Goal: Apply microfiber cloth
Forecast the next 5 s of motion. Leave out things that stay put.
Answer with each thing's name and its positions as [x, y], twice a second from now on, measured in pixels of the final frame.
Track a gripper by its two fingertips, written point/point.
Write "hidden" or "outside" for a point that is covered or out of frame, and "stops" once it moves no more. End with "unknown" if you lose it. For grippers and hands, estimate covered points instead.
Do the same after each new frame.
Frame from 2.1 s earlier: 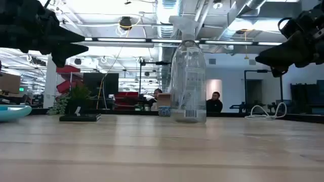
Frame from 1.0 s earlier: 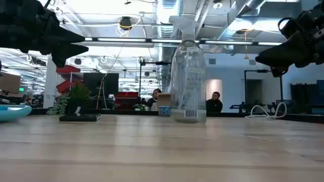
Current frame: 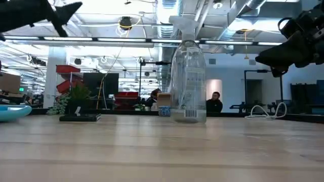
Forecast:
clear spray bottle: [188, 74] [188, 74] [188, 74] [188, 74] [188, 74] [187, 74] [196, 61] [236, 41] [304, 43] [321, 59] [321, 67]
left gripper: [71, 0]/[82, 4] [131, 18]/[131, 24] [141, 40]/[138, 47] [163, 12]/[157, 21] [181, 18]/[170, 28] [185, 23]/[172, 31] [189, 14]/[177, 18] [195, 0]/[185, 0] outside outside outside

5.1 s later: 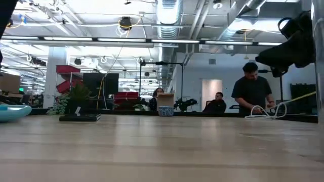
clear spray bottle: [321, 68] [321, 68] [321, 68] [321, 68] [321, 68] [321, 68] hidden [323, 58] stops
pink microfiber cloth: hidden hidden hidden hidden hidden hidden hidden [255, 101] [230, 109] [199, 119] [205, 118]
left gripper: outside outside outside [197, 40]/[196, 58] [192, 57]/[191, 71] [185, 70]/[183, 79] [183, 74]/[180, 82] [171, 53]/[168, 61] [166, 48]/[163, 57] [163, 49]/[160, 59] [184, 61]/[177, 72]
right gripper: [259, 54]/[255, 59] [261, 44]/[256, 51] [263, 34]/[257, 42] [268, 28]/[262, 36] [282, 38]/[275, 40] outside outside [252, 89]/[256, 88] [235, 87]/[239, 90] [213, 83]/[218, 91] [225, 115]/[230, 115]

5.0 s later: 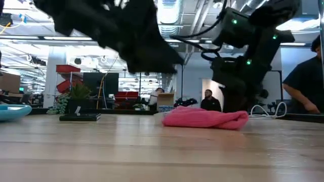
pink microfiber cloth: [205, 118] [205, 118] [205, 118] [199, 117] [188, 118] [200, 119] stops
black smartphone: [80, 118] [80, 118] [80, 118] [80, 118] [80, 118] [80, 118] [80, 118] [93, 118] [114, 118] [128, 117] [132, 115]
left gripper: [184, 61]/[177, 72] [187, 96]/[178, 105] [187, 110]/[179, 113] [182, 117]/[175, 117] [176, 113]/[169, 113] [156, 110]/[152, 110] [104, 97]/[99, 97] [86, 99]/[80, 99] [89, 110]/[85, 112] [100, 117]/[96, 119] [116, 117]/[111, 119]
right gripper: [225, 115]/[230, 115] [228, 113]/[232, 114] [237, 118]/[237, 117] [231, 112]/[232, 112] [207, 95]/[213, 99] [242, 119]/[237, 116] [206, 73]/[206, 80] [177, 68]/[183, 78] [153, 91]/[164, 98] [135, 106]/[151, 112] [129, 109]/[144, 115]

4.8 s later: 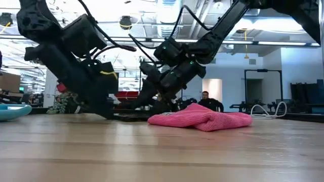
clear spray bottle: [323, 58] [323, 58] [323, 58] [323, 58] [323, 58] [323, 58] [323, 58] [323, 58] [323, 58] [320, 66] [319, 68]
black smartphone: [131, 117] [134, 111] [140, 95] [184, 75] [183, 54] [183, 46] [182, 50] [180, 57] [178, 64] [178, 68] [178, 68]
left gripper: [113, 117]/[109, 118] [119, 117]/[114, 119] [116, 101]/[109, 104] [132, 73]/[124, 88] [170, 57]/[161, 72] [189, 57]/[180, 66] [190, 67]/[181, 71] [187, 76]/[178, 79] [184, 85]/[176, 88] [183, 89]/[175, 91] [183, 89]/[175, 92]
right gripper: [130, 108]/[147, 114] [129, 110]/[139, 115] [137, 96]/[147, 100] [183, 74]/[187, 78] [181, 54]/[186, 60] [181, 47]/[185, 53] outside outside outside outside outside

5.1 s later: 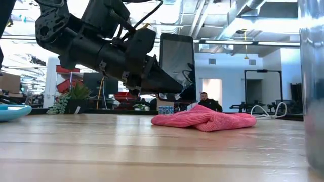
clear spray bottle: [319, 68] [318, 68] [316, 68] [314, 68] [305, 61] hidden [317, 58] [317, 58] [312, 58] [310, 58] [308, 58]
black smartphone: [178, 68] [177, 68] [177, 69] [176, 70] [176, 70] [189, 57] [192, 60] [192, 61] [192, 61] [193, 59] [194, 58]
left gripper: [183, 89]/[175, 92] [182, 89]/[175, 92] [182, 90]/[174, 93] [182, 92]/[174, 94] [182, 92]/[174, 94] [195, 79]/[187, 80] [198, 83]/[191, 83] [198, 84]/[191, 83] [198, 84]/[191, 84] [198, 83]/[191, 83] [198, 81]/[192, 81]

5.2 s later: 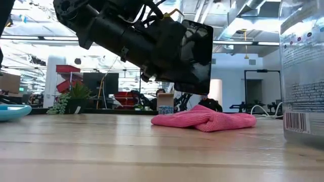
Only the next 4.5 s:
clear spray bottle: [308, 58] [305, 57] [302, 57] [297, 57] [297, 57] [291, 56] [284, 55] [282, 55] [285, 56] [285, 56]

